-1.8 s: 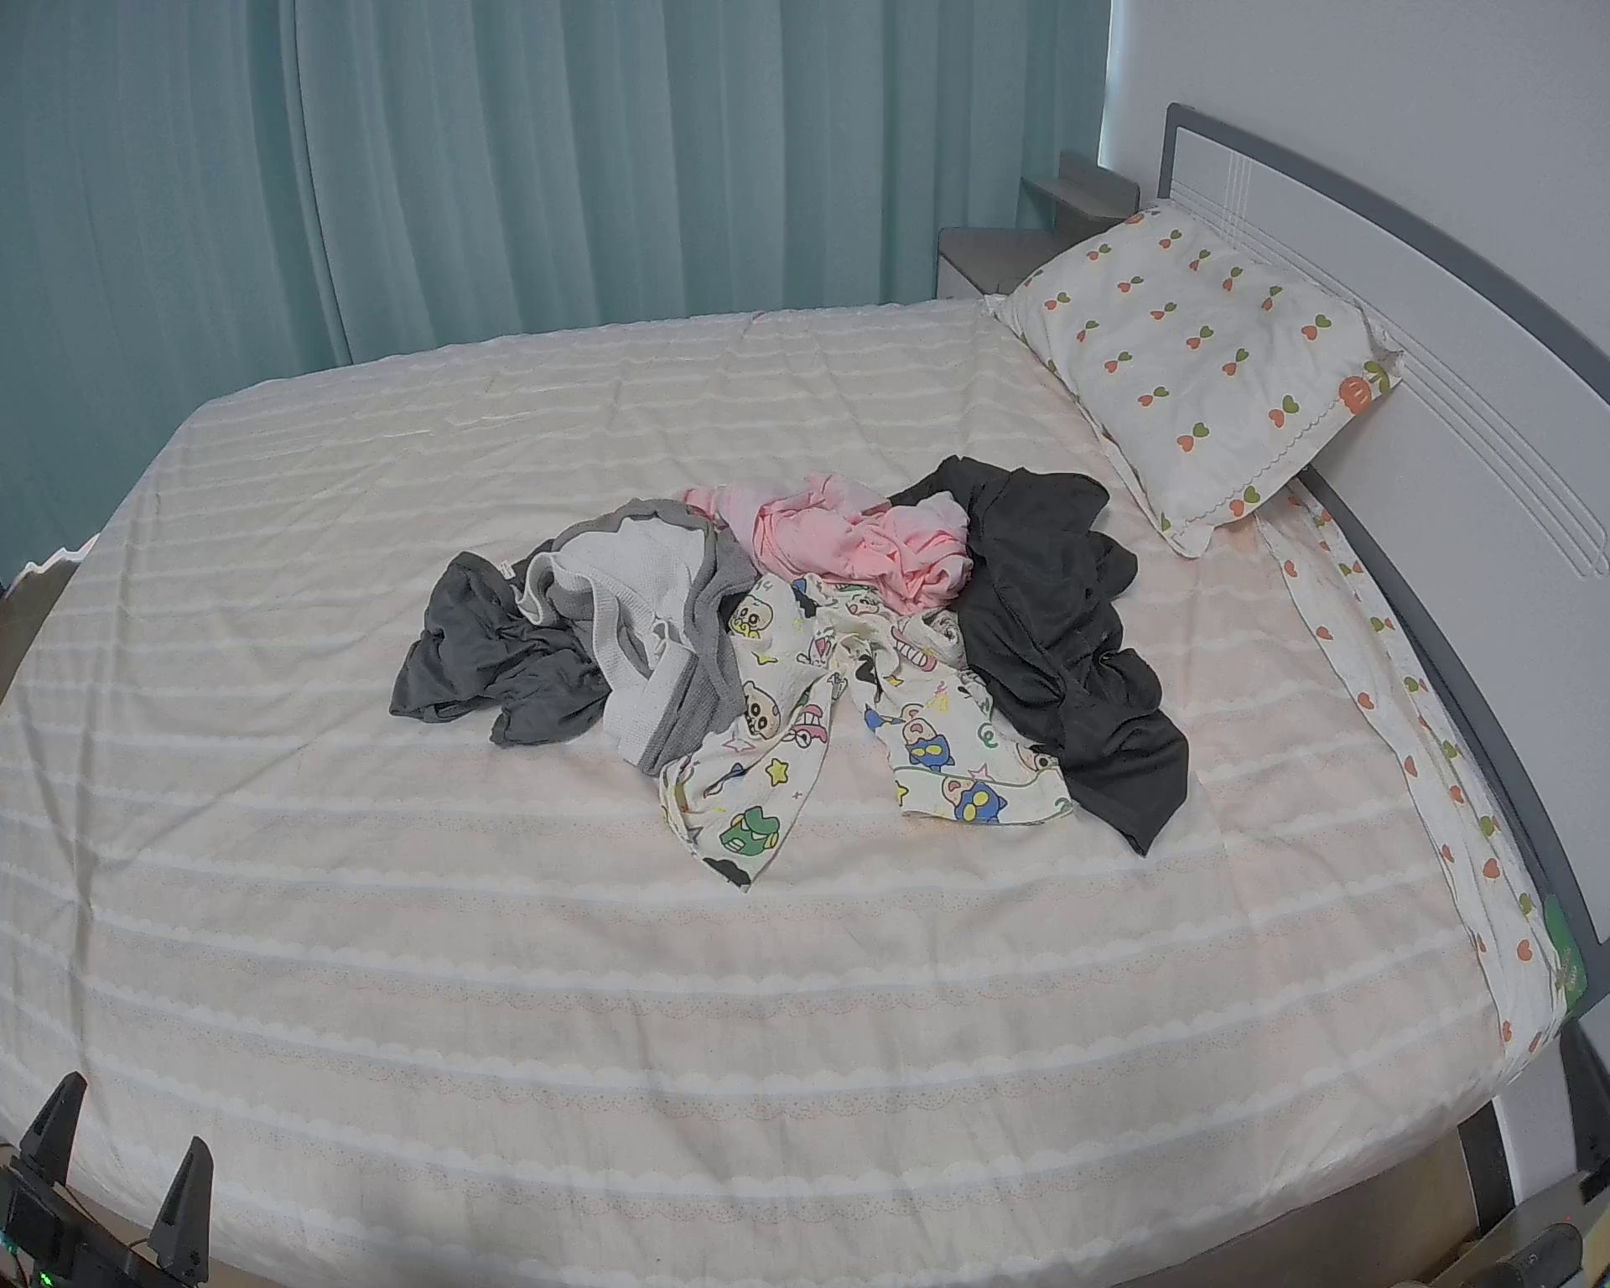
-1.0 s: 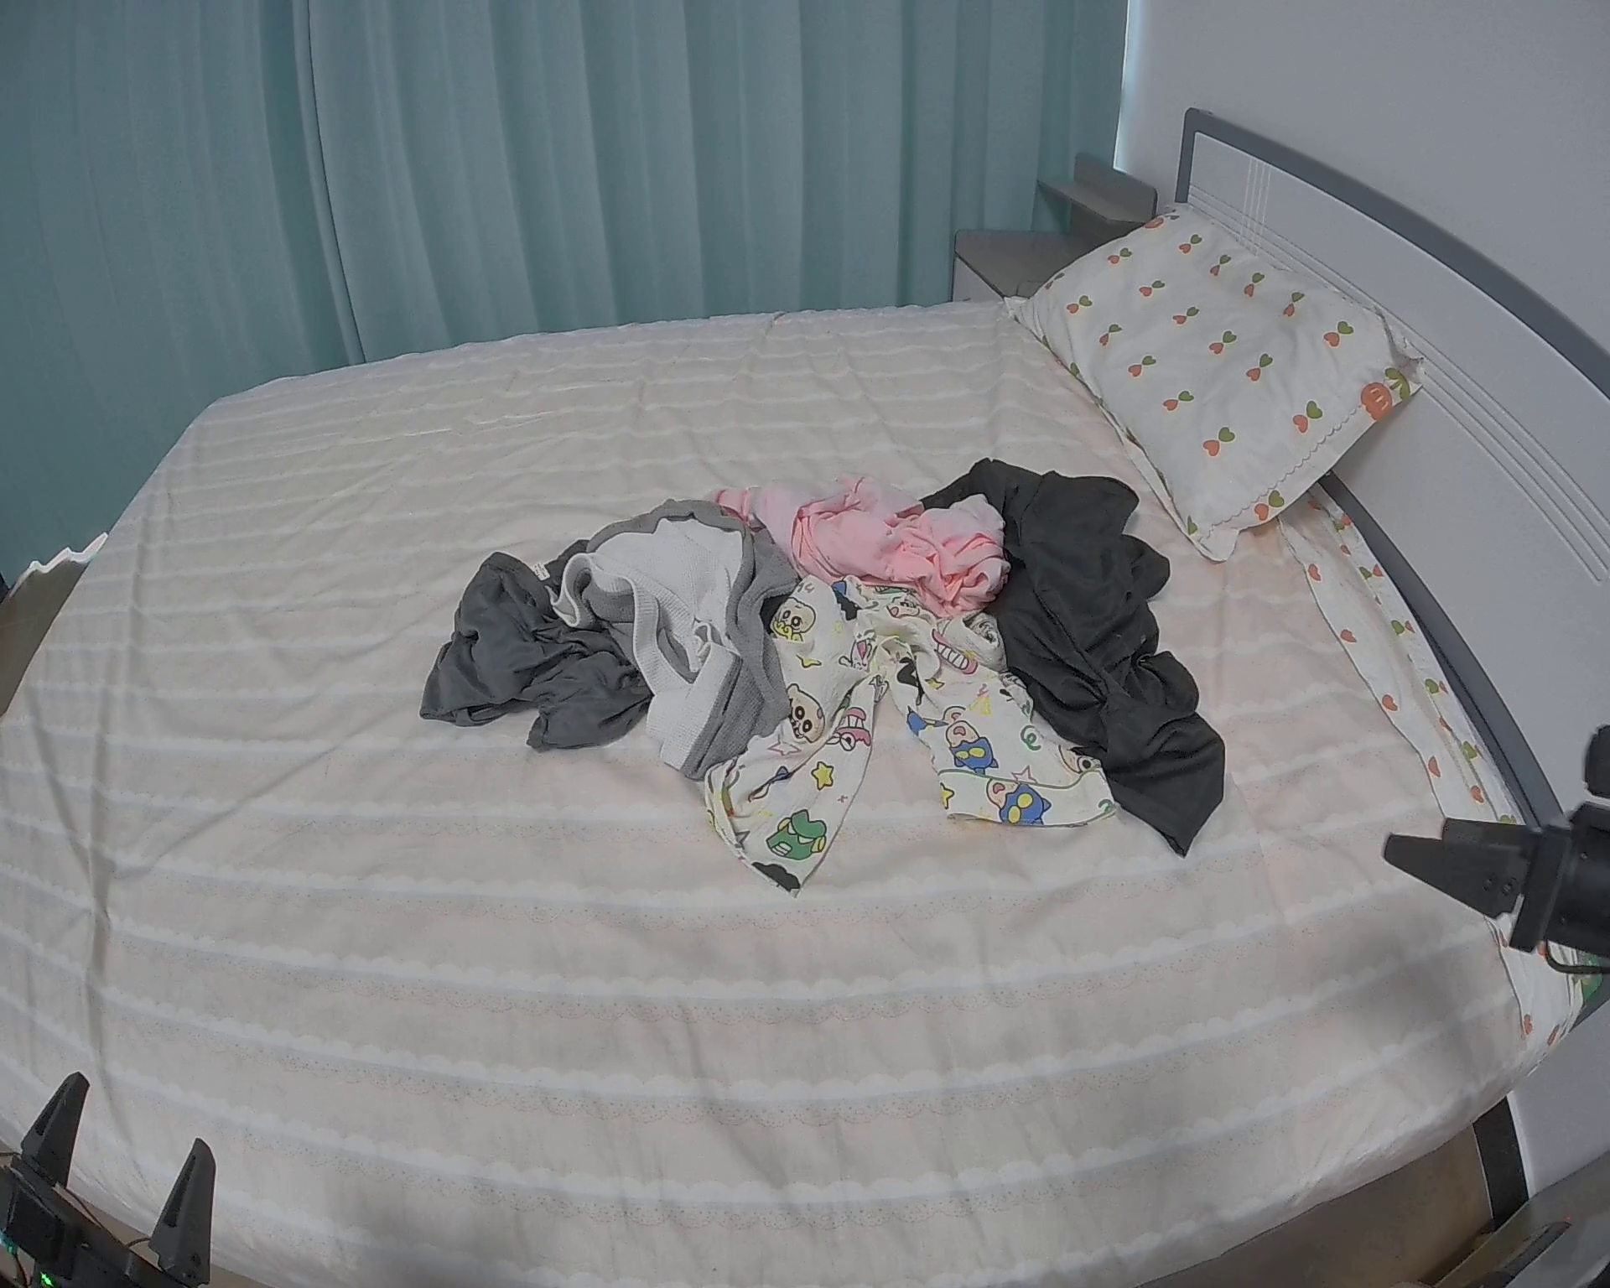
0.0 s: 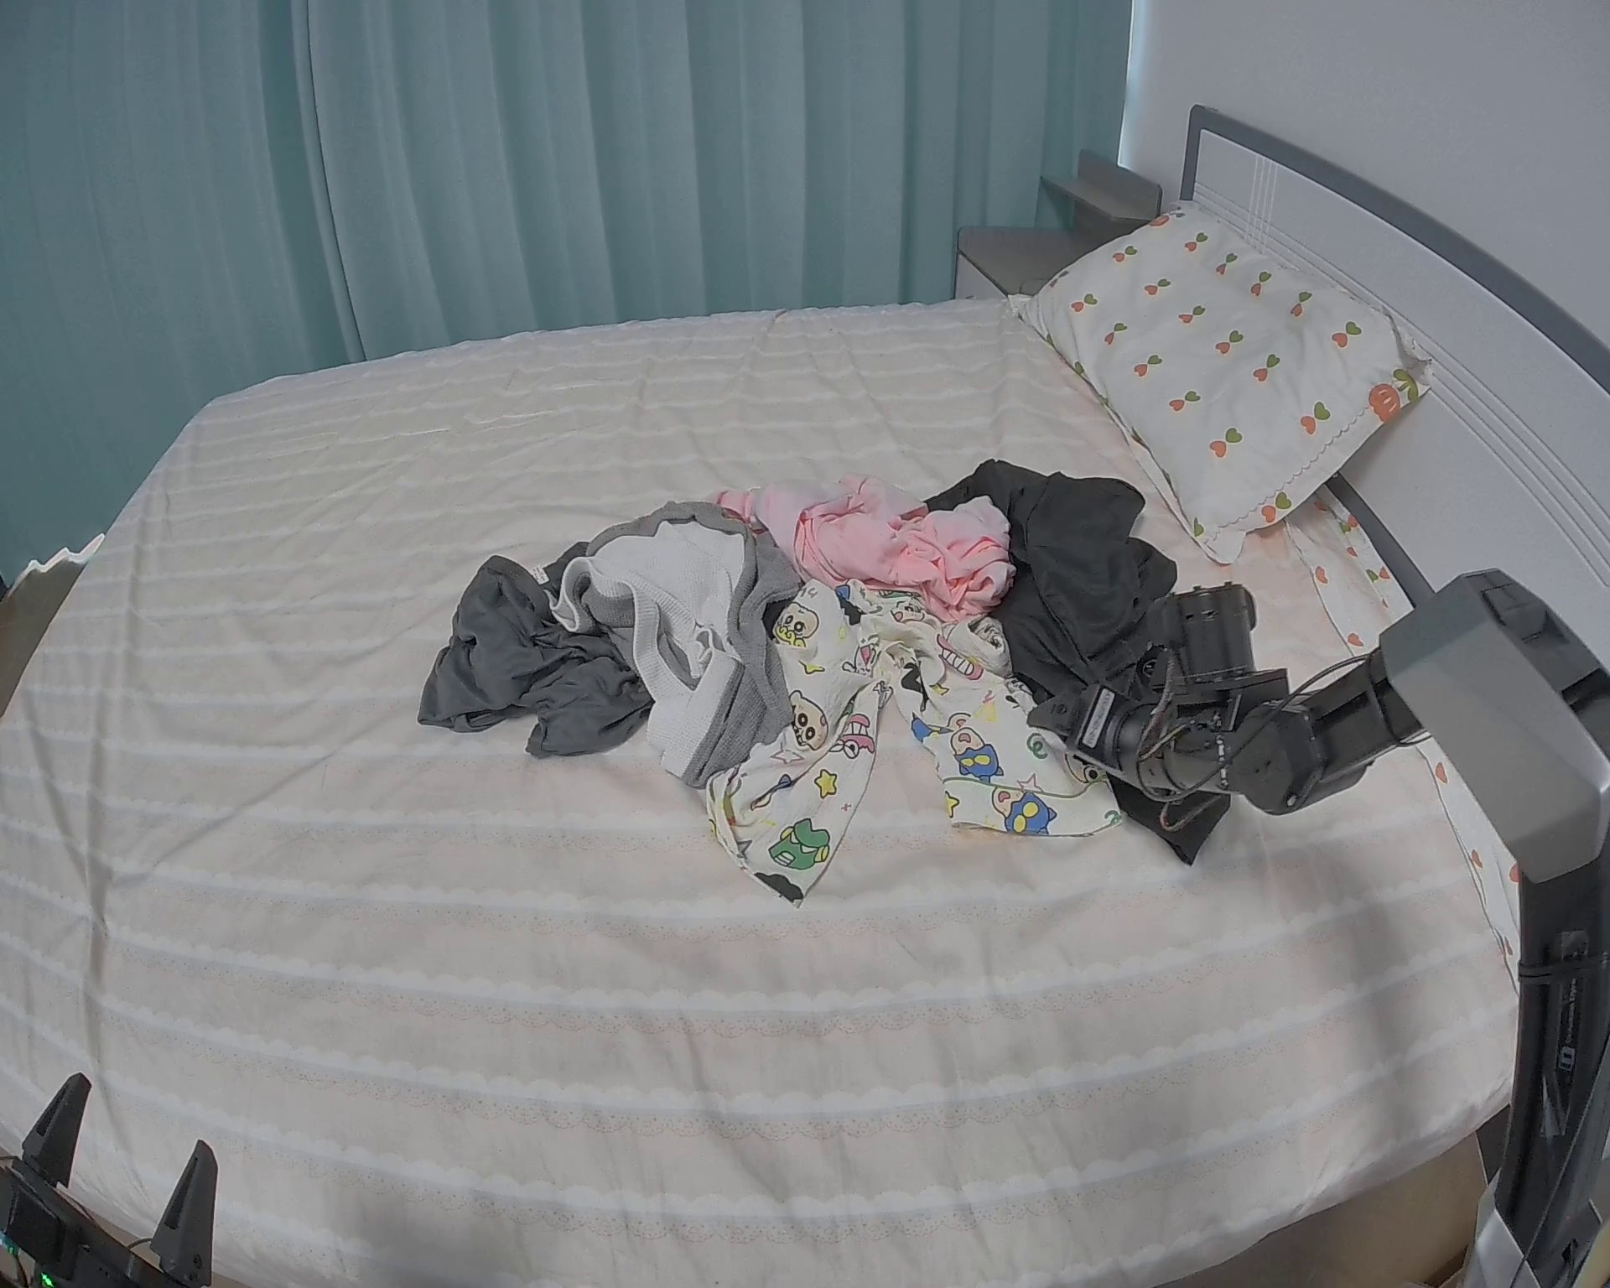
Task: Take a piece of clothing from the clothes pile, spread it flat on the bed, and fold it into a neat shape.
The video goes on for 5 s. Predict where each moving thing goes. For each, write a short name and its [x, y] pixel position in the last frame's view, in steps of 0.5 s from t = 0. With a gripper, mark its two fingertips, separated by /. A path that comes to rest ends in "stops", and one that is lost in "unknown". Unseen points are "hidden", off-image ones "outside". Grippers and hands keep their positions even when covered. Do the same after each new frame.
cartoon-print pajama shirt: [896, 719] [896, 719] [899, 723] [903, 727] [907, 731] [911, 737] [911, 737] [913, 737] [915, 737] [936, 711] [949, 676]
robot's left gripper: [86, 1080]/[201, 1143] [87, 1080]/[201, 1143] [87, 1080]/[201, 1143] [87, 1080]/[201, 1143] [87, 1080]/[201, 1143] [87, 1080]/[201, 1143] [87, 1080]/[201, 1143] [86, 1080]/[201, 1143] [86, 1079]/[200, 1143] [29, 1022]/[122, 1081] [176, 907]/[276, 1043]
robot's right gripper: [1034, 722]/[1120, 769] [1004, 775]/[1093, 815] [990, 766]/[1076, 801] [1051, 802]/[1057, 805] [1101, 870]/[1113, 874] [1058, 853]/[1150, 886] [1012, 830]/[1107, 859] [1032, 869]/[1037, 870] [1061, 861]/[1066, 862] [1117, 758]/[1120, 761] [1111, 447]/[1114, 452]

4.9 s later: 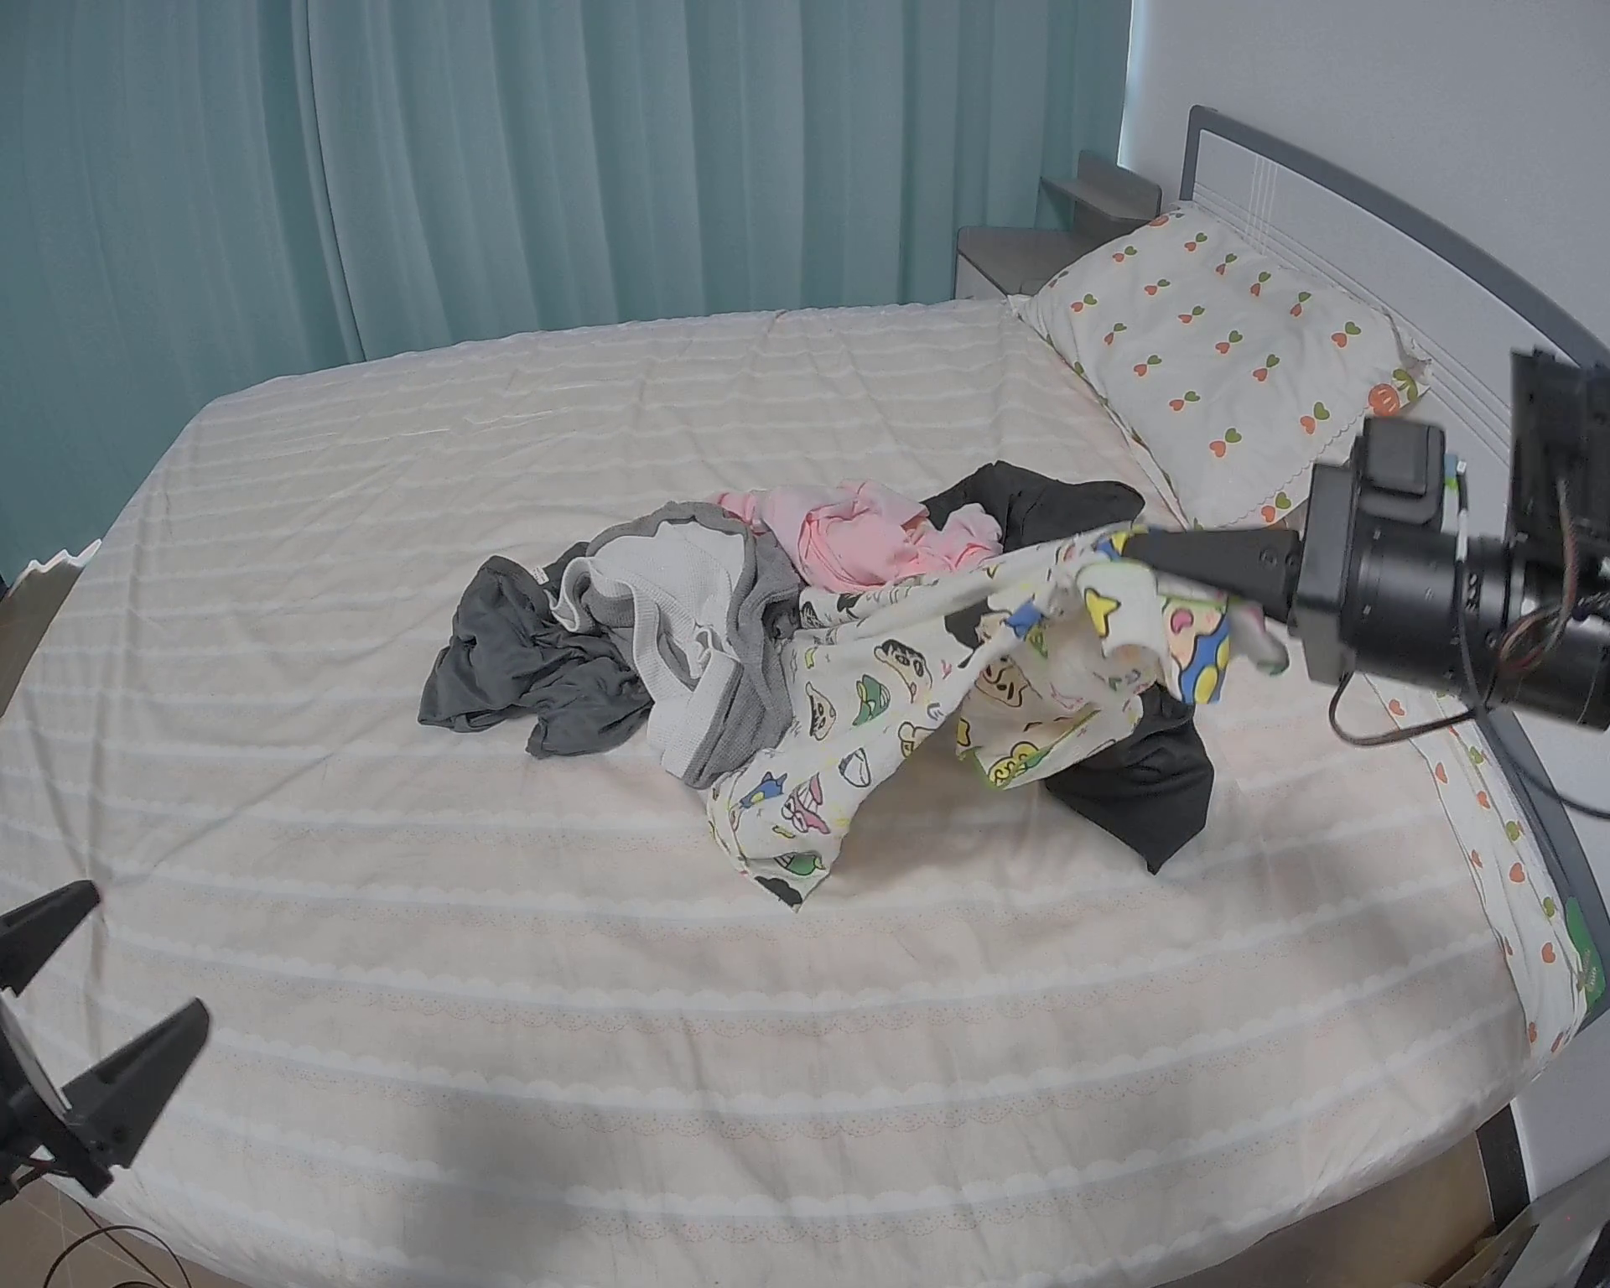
cartoon-print pajama shirt: [956, 684] [922, 643] [888, 602] [860, 569] [857, 572] [856, 575] [856, 578] [847, 574] [847, 574] [888, 601] [899, 572]
robot's left gripper: [95, 891]/[194, 1003] [409, 943]/[496, 1108] [576, 879]/[701, 996] [592, 859]/[751, 936] [620, 813]/[797, 867] [567, 808]/[743, 870] [534, 871]/[695, 953] [561, 892]/[716, 976] [597, 928]/[744, 1007] [670, 982]/[675, 985] [509, 710]/[514, 711]
robot's right gripper: [1125, 543]/[1128, 547] [1094, 77]/[1095, 89] outside/[956, 10] [844, 31]/[849, 43] [842, 22]/[847, 34] [837, 28]/[842, 39] [828, 26]/[833, 38] [817, 24]/[823, 35] [821, 21]/[827, 32] [864, 17]/[870, 29] [1187, 205]/[1190, 213]

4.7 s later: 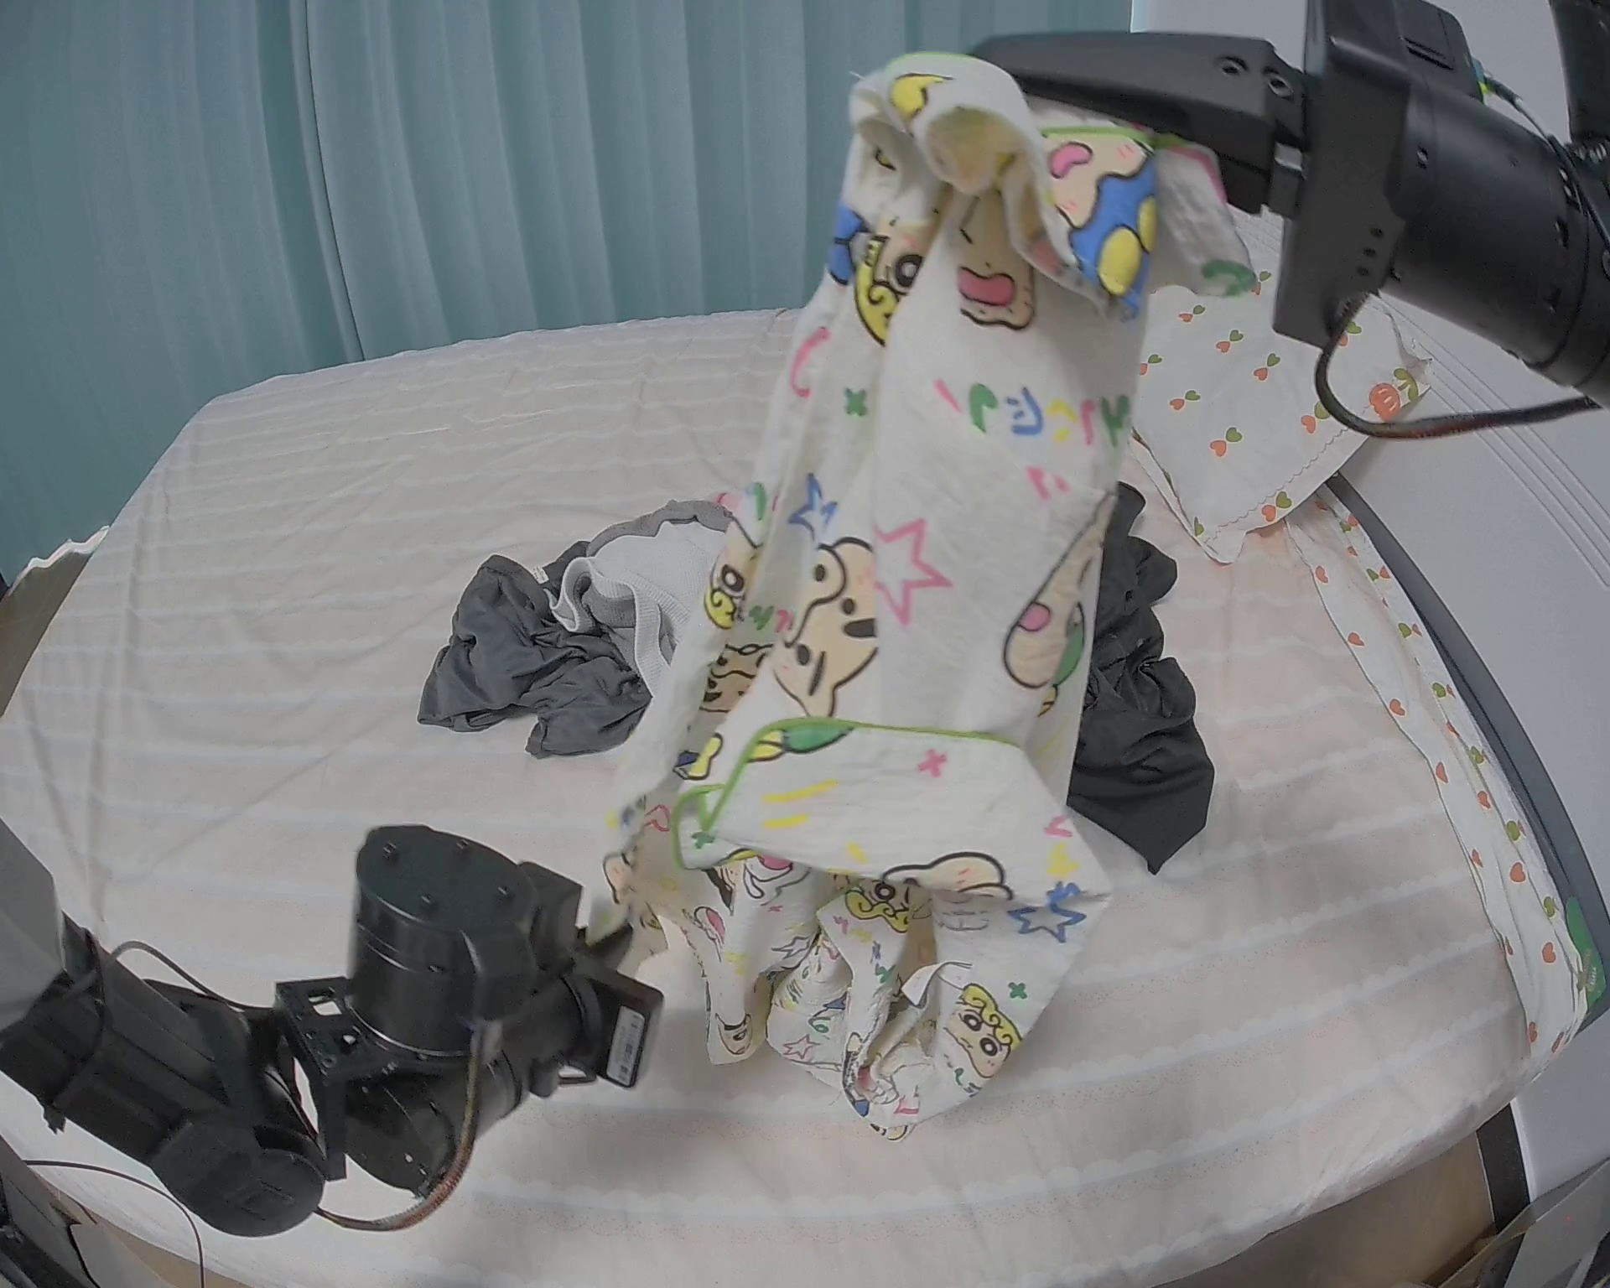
cartoon-print pajama shirt: [916, 619] [888, 541] [861, 464] [855, 499] [864, 563] [867, 567] [850, 558] [830, 538] [805, 579] [795, 565] [793, 552]
robot's left gripper: [617, 931]/[622, 933] [429, 535]/[434, 534] [211, 182]/[215, 178] [150, 339]/[154, 336] [134, 361]/[138, 358] [139, 385]/[142, 382] [133, 386]/[137, 384] [126, 389]/[130, 386] [114, 393]/[118, 390] [101, 389]/[105, 386] [93, 394]/[96, 391]
robot's right gripper: [974, 66]/[979, 76] [1274, 248]/[1276, 256] [1416, 89]/[1416, 97] [1430, 190]/[1429, 198] [1461, 143]/[1458, 152] [1450, 149]/[1448, 158] [1429, 151]/[1427, 160] [1410, 152]/[1408, 161] [1369, 177]/[1367, 185] [1358, 160]/[1356, 168] [1373, 170]/[1372, 178]

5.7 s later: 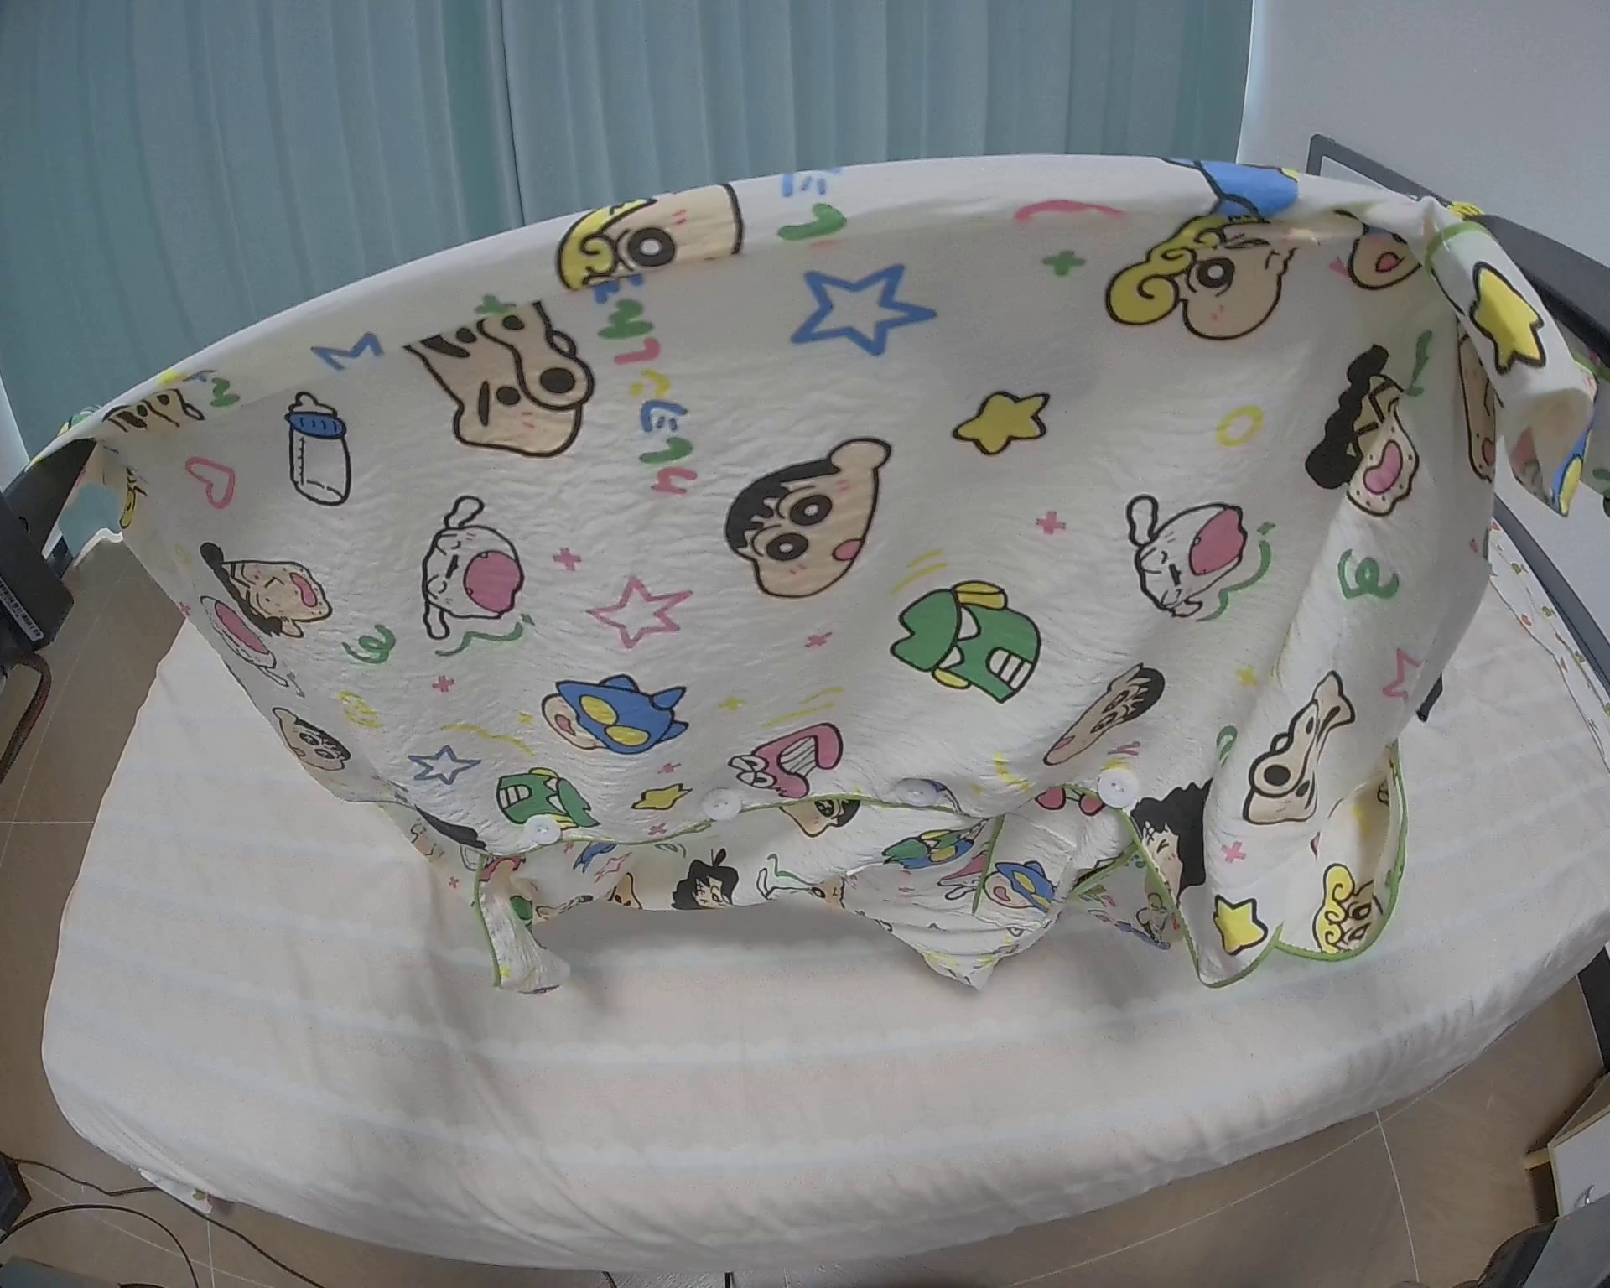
cartoon-print pajama shirt: [830, 543] [844, 634] [830, 766] [818, 831] [806, 893] [792, 945] [795, 971] stops
robot's left gripper: [83, 429]/[87, 426] [49, 470]/[52, 467] [149, 602]/[153, 601] [261, 609]/[266, 608] [364, 619]/[368, 618] [460, 659]/[464, 658] [486, 675]/[526, 668] [395, 688]/[492, 659] [363, 722]/[464, 689] [368, 849]/[461, 798] [411, 962]/[456, 869]
robot's right gripper: [1470, 219]/[1467, 226] [1550, 217]/[1545, 224] [1394, 420]/[1393, 425] [1250, 522]/[1252, 525] [1164, 565]/[1167, 568] [1087, 641]/[1090, 643] [1017, 667]/[1045, 683] [1037, 647]/[1107, 691] [1101, 614]/[1157, 680] [1164, 615]/[1206, 696] [1156, 851]/[1205, 889]

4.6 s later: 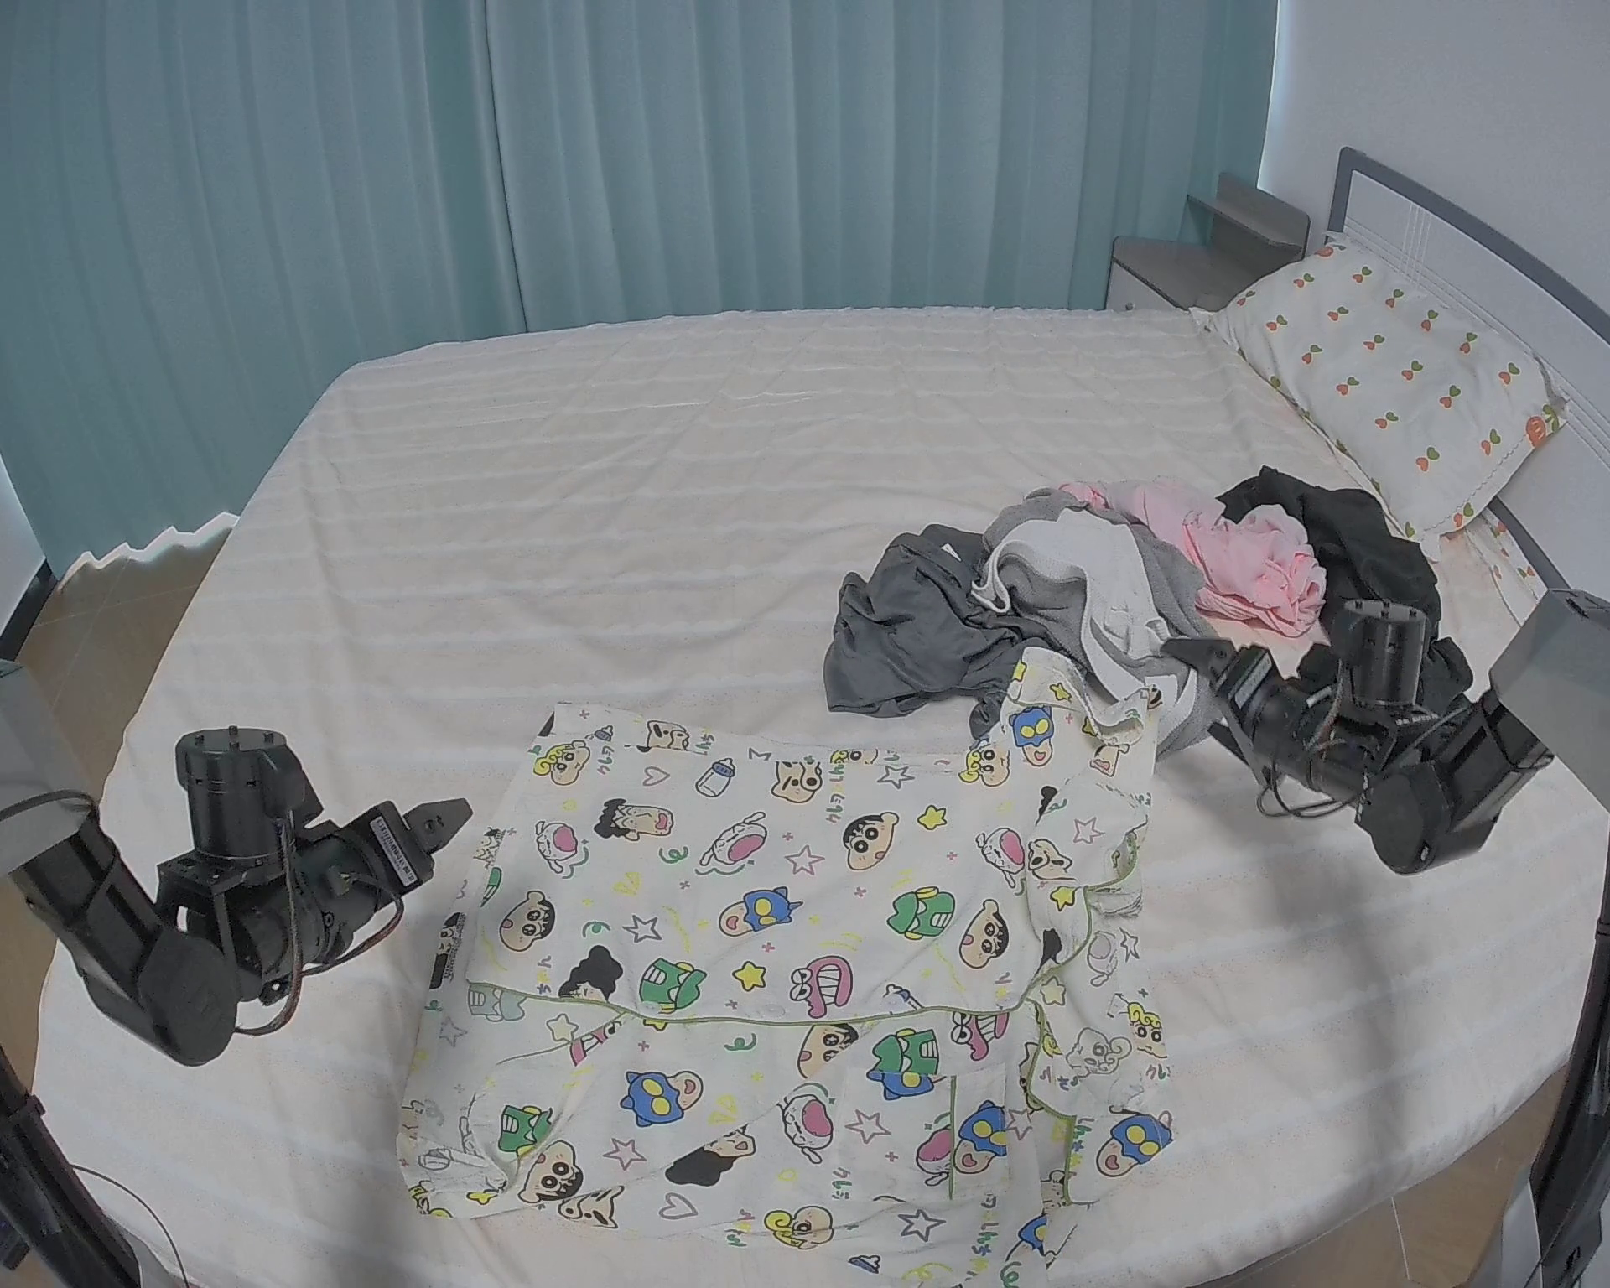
cartoon-print pajama shirt: [805, 979] [805, 979] [805, 979] [805, 979] [806, 979] [811, 978] [831, 978] [850, 977] [865, 976] stops
robot's left gripper: [373, 865]/[463, 810] [412, 988]/[450, 894] [419, 1026]/[458, 931] [423, 1034]/[464, 940] [424, 1035]/[465, 940] [423, 1034]/[464, 940] [419, 1032]/[463, 940] [435, 1048]/[489, 961] [434, 1076]/[504, 1007] [457, 1096]/[534, 1031] [476, 1083]/[558, 1020]
robot's right gripper: [1166, 653]/[1211, 730] [1149, 873]/[1199, 903] [1100, 925]/[1153, 947] [1092, 954]/[1146, 977] [1111, 968]/[1115, 970] [1152, 946]/[1155, 947] [1251, 934]/[1254, 935] [1297, 943]/[1300, 944] [1303, 947]/[1305, 948] [1327, 923]/[1330, 925] [1298, 922]/[1301, 924]

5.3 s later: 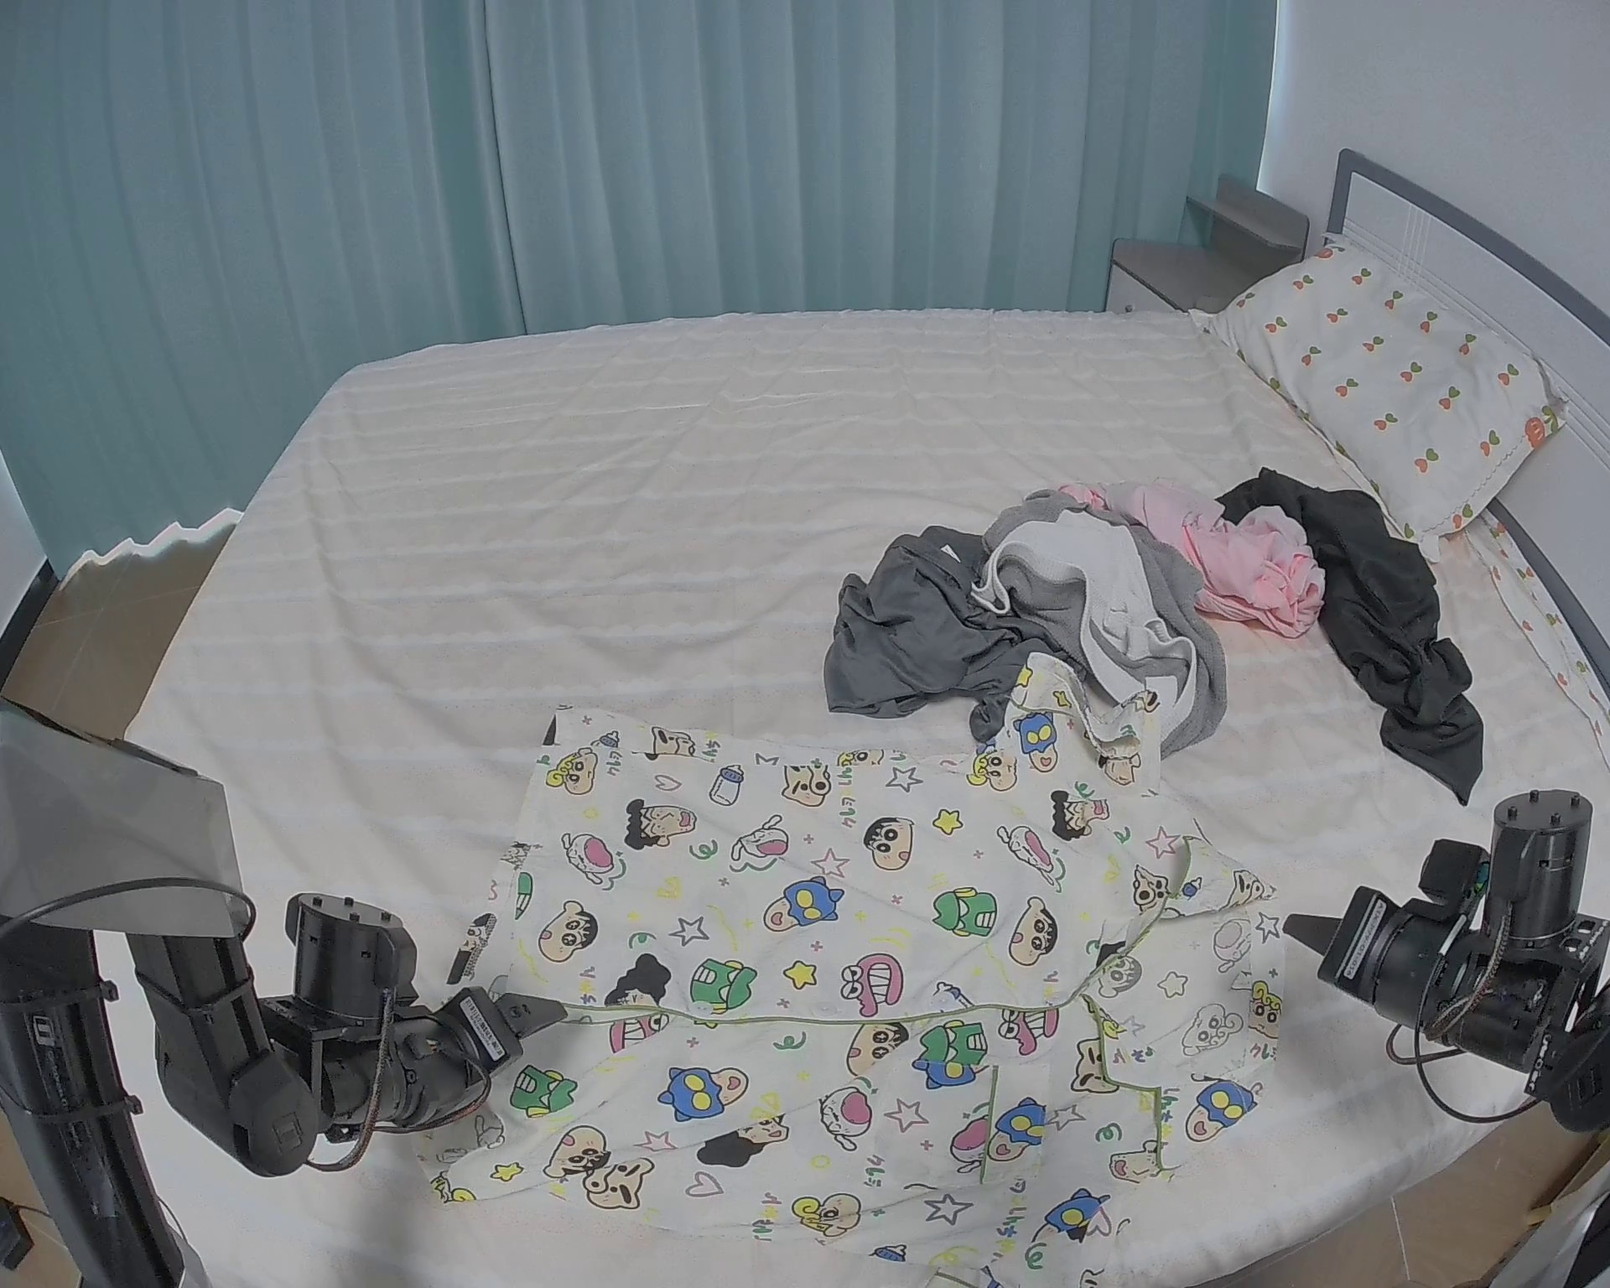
robot's left gripper: [486, 1069]/[560, 1012] [492, 1020]/[495, 1017] [464, 945]/[468, 942] [456, 927]/[460, 925] [422, 973]/[499, 930] [399, 836]/[484, 780] [503, 843]/[594, 797] [514, 875]/[605, 832] [522, 883]/[611, 841] [552, 866]/[555, 864] [506, 847]/[510, 845]

